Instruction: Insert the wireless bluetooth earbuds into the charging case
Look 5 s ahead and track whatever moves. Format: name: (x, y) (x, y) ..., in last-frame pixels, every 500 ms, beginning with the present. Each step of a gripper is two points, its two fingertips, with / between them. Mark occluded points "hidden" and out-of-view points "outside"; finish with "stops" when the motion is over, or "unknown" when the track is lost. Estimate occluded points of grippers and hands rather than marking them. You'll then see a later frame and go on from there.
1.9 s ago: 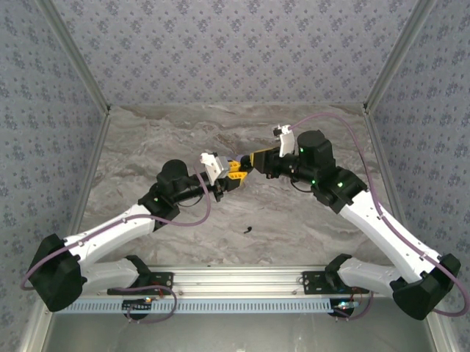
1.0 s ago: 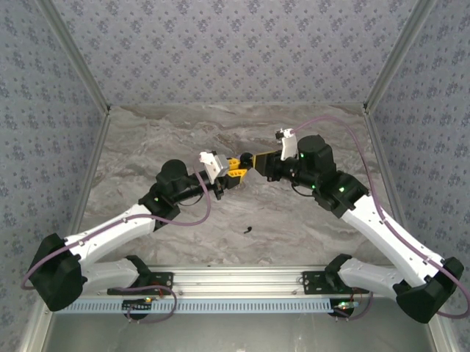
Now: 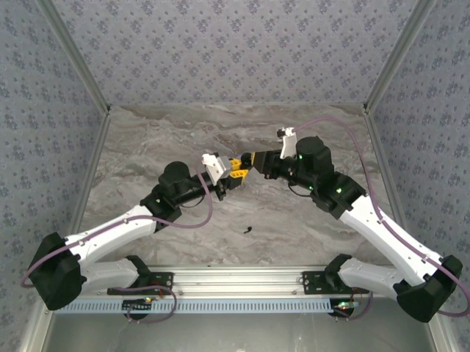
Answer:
black round charging case: (248, 161) (244, 159) (240, 158) (232, 155) (220, 153) (215, 152) stops
robot's left gripper: (244, 166)/(247, 169) (244, 165)/(247, 169) (243, 162)/(245, 165) (224, 159)/(227, 162) (214, 157)/(217, 160) stops
robot's right gripper: (252, 155)/(257, 155) (250, 158)/(256, 157) (254, 157)/(264, 155) (254, 202)/(264, 200) (242, 227)/(252, 224) (245, 228)/(253, 226) (244, 230)/(251, 227) (242, 228)/(249, 226) (240, 226)/(247, 223) (243, 223)/(252, 219) (242, 229)/(252, 223)

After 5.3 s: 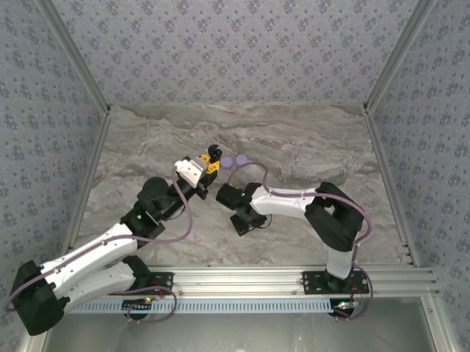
black round charging case: (214, 153) (214, 153) (214, 153) (216, 153) (226, 157) (237, 159) (246, 159) stops
robot's left gripper: (213, 158)/(217, 161) (213, 158)/(217, 161) (213, 158)/(217, 161) (213, 158)/(217, 161) (218, 160)/(222, 163) (237, 164)/(240, 167) (244, 165)/(246, 168) stops
robot's right gripper: (244, 229)/(254, 224) (248, 230)/(257, 225) (245, 228)/(254, 224) (246, 227)/(251, 225) (252, 203)/(257, 200) (259, 159)/(265, 155) (247, 154)/(252, 150) stops

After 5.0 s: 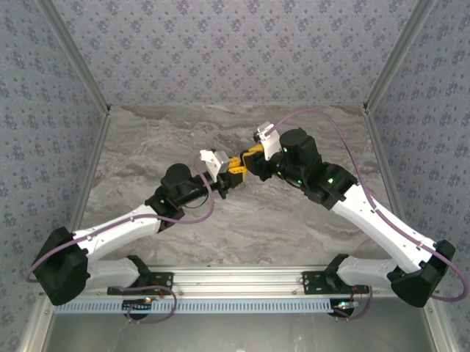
robot's right gripper: (245, 156)/(250, 152) (245, 153)/(258, 146) (254, 149)/(268, 142) (251, 153)/(265, 148) (253, 154)/(267, 149) (250, 155)/(265, 148) (249, 155)/(263, 149) (251, 156)/(265, 150) (254, 154)/(269, 148) (261, 148)/(276, 142) (244, 161)/(252, 153)

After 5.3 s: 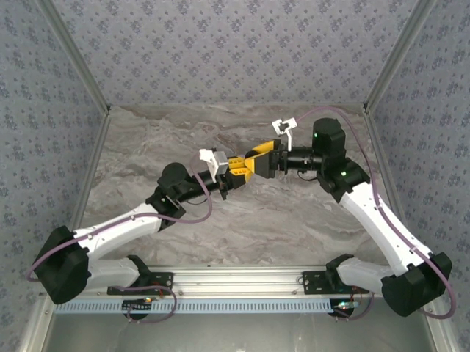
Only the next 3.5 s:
black round charging case: (251, 158) (240, 163) (230, 169) (223, 174) (224, 179) (224, 185) stops
robot's left gripper: (250, 164)/(252, 168) (250, 164)/(252, 168) (231, 160)/(233, 162) (224, 179)/(227, 179) (223, 185)/(231, 183) (200, 165)/(218, 163) (147, 166)/(173, 162) (139, 166)/(166, 165)
robot's right gripper: (246, 162)/(253, 152) (250, 165)/(259, 153) (290, 155)/(312, 156) (296, 166)/(318, 170) (299, 168)/(322, 172) (317, 161)/(344, 167) (325, 178)/(350, 185) (316, 172)/(341, 175)

